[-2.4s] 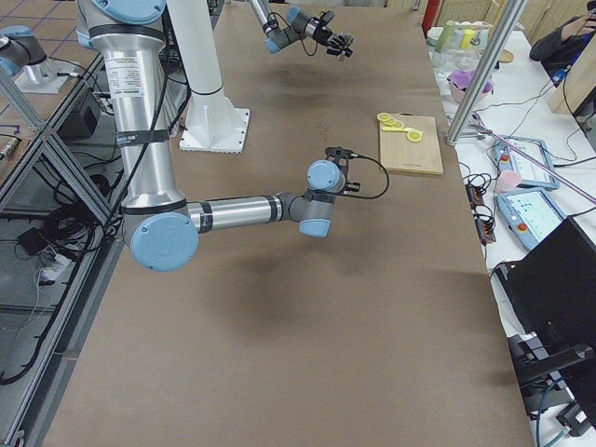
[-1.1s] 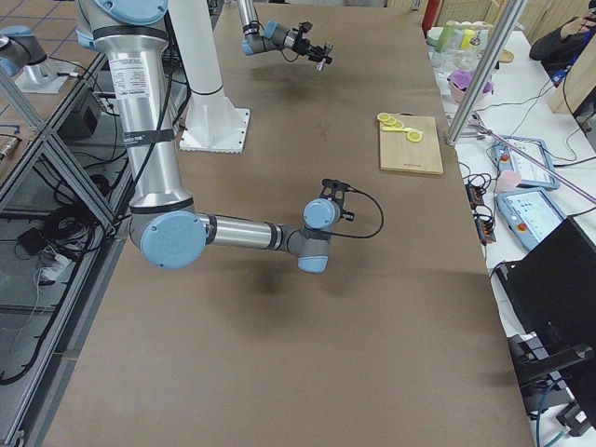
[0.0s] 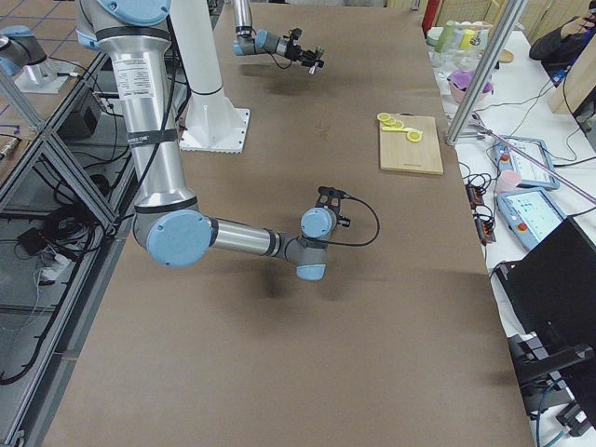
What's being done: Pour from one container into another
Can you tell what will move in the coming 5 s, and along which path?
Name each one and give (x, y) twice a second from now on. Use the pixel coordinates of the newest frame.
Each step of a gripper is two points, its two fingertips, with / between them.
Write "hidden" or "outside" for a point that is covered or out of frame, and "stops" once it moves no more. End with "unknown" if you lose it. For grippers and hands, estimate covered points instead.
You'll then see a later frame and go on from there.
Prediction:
robot's right gripper: (328, 216)/(340, 219) (327, 215)/(339, 219) (327, 211)/(342, 215) (323, 209)/(346, 214) (330, 203)/(354, 210) (346, 198)/(371, 208) (376, 202)/(400, 218) (401, 210)/(423, 230) (407, 223)/(422, 251) (370, 239)/(370, 270) (329, 271)/(319, 304)

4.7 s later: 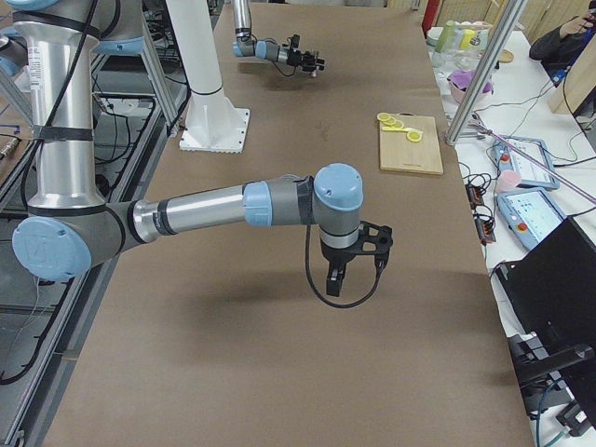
robot's left gripper: (325, 64)/(324, 68) (322, 58)/(322, 68) (318, 55)/(317, 65) (310, 55)/(307, 64) (301, 53)/(297, 63) (295, 51)/(290, 60) (296, 45)/(290, 54) (295, 43)/(288, 51) (293, 42)/(284, 48) (292, 40)/(284, 44) (295, 39)/(287, 42)
robot's right gripper: (345, 258)/(339, 290) (325, 275)/(313, 308) (325, 275)/(316, 309) (329, 268)/(328, 300) (328, 279)/(328, 311) (330, 284)/(329, 316) (331, 287)/(330, 320) (333, 286)/(333, 319) (334, 288)/(333, 321) stops

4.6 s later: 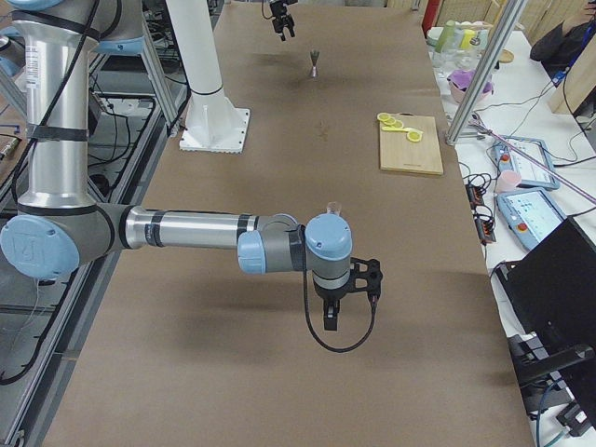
robot's left gripper: (293, 39)/(284, 43) (296, 39)/(289, 42) (304, 37)/(301, 41) (308, 29)/(310, 34) (315, 17)/(313, 24) (326, 3)/(322, 11) outside/(327, 0) outside outside outside outside
robot's right gripper: (335, 289)/(333, 323) (335, 291)/(333, 325) (335, 292)/(332, 327) (335, 293)/(332, 327) (331, 292)/(328, 327) (331, 293)/(328, 327) (332, 293)/(330, 328) (338, 290)/(337, 324) (342, 282)/(343, 315) stops

